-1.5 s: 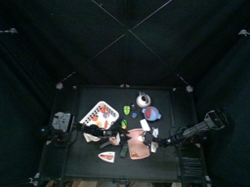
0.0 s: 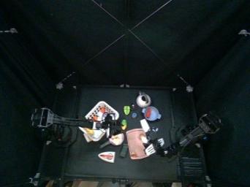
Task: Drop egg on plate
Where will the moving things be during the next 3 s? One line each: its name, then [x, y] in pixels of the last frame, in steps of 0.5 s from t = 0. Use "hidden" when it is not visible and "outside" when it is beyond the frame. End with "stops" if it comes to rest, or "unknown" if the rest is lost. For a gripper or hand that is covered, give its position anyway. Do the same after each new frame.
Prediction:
white egg: [145, 140] [144, 141] [144, 142] [143, 143] [143, 145] stops
robot's left gripper: [120, 128] [115, 127] stops
robot's right gripper: [147, 143] [146, 145] [145, 145] [144, 148] [143, 148] [143, 148] [145, 146]

